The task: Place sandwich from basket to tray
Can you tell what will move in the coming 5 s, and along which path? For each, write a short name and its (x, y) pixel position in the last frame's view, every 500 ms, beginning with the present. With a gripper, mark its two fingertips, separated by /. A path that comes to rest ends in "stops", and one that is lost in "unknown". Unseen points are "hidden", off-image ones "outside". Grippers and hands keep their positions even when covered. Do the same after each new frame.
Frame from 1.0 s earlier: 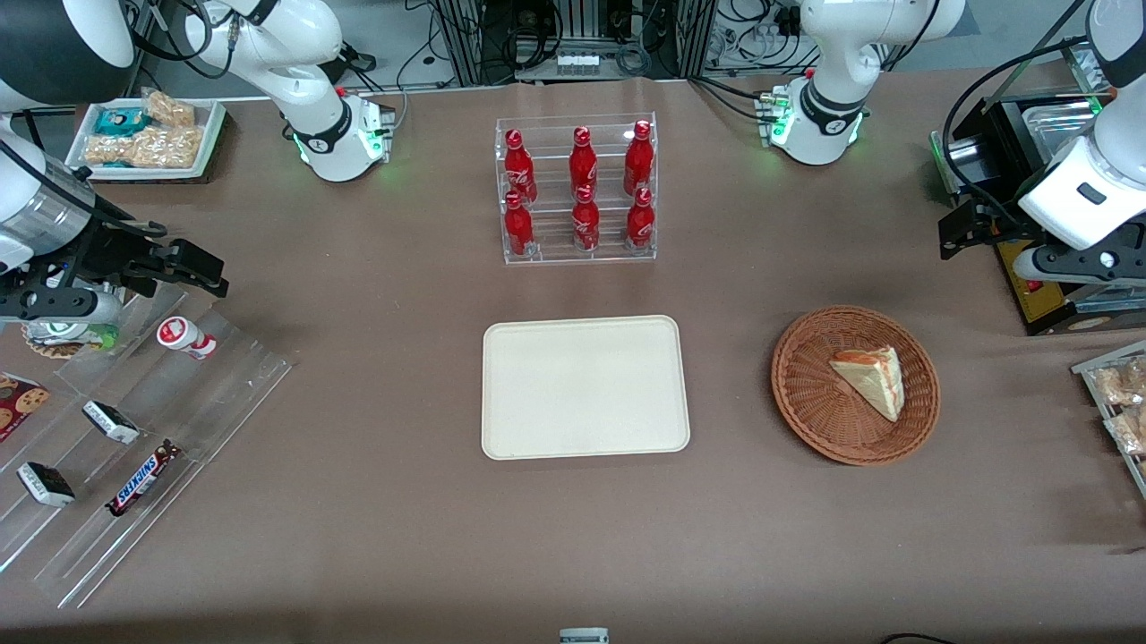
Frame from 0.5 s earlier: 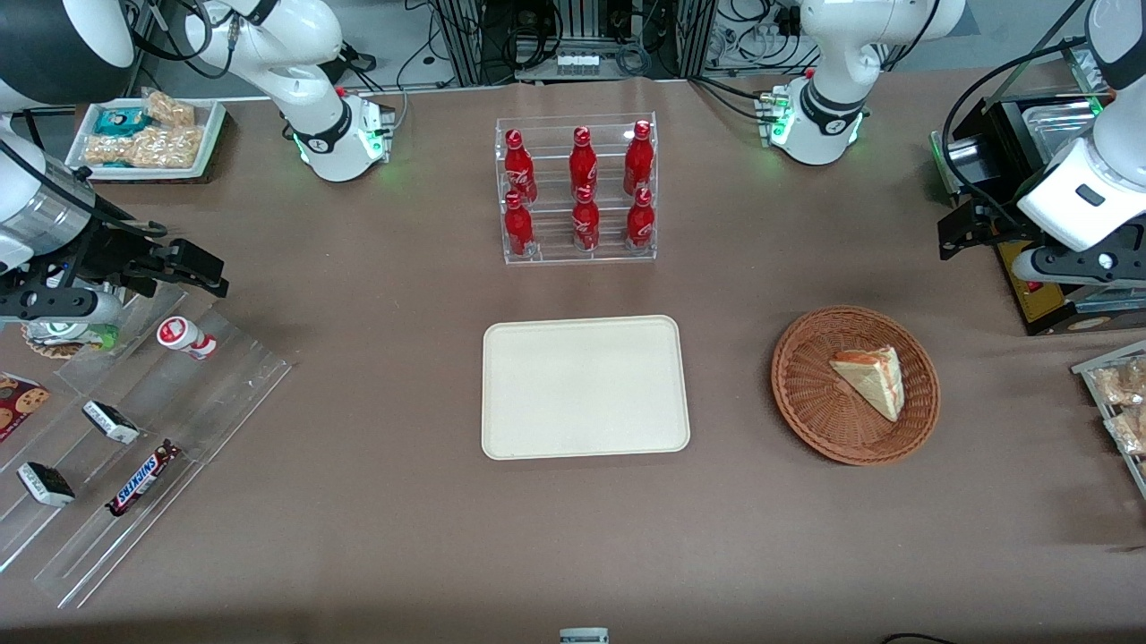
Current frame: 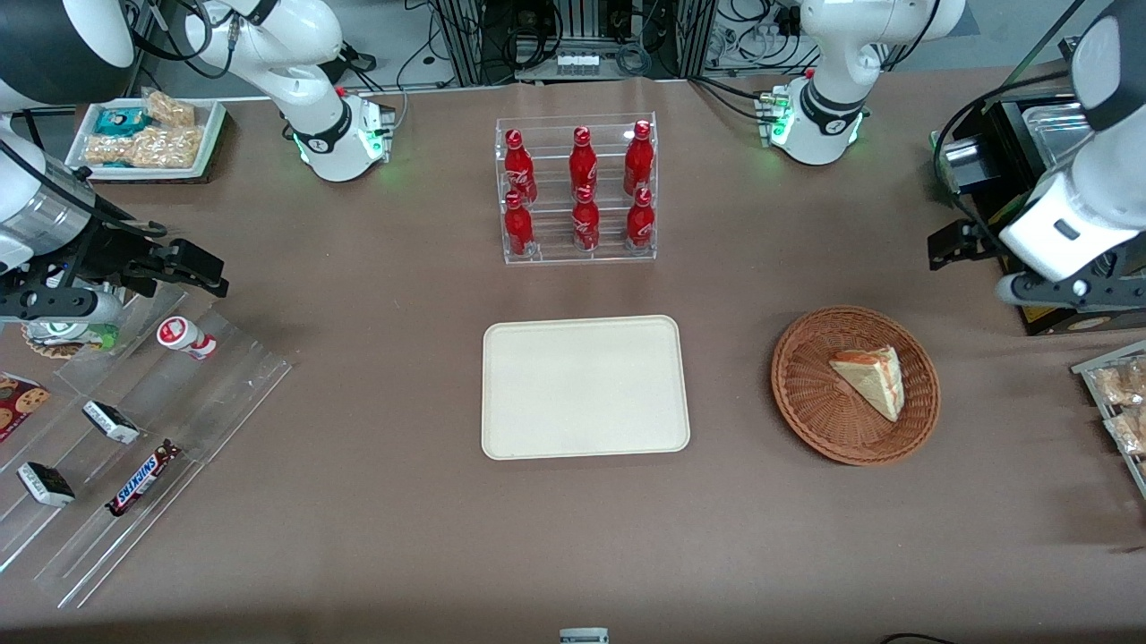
triangular sandwich: (872, 379) (872, 379) (872, 379) (872, 379) (808, 383) (722, 387) (636, 391) (603, 390) (574, 388) stops
right gripper: (1033, 302)/(1085, 302) (977, 365)/(1020, 365) (936, 369)/(966, 374) (895, 373)/(912, 382) (814, 379)/(831, 386) (720, 385)/(741, 387) (626, 391)/(651, 388) (592, 388)/(618, 387) (562, 385)/(589, 385) (626, 351)/(663, 346) (743, 351)/(785, 344)

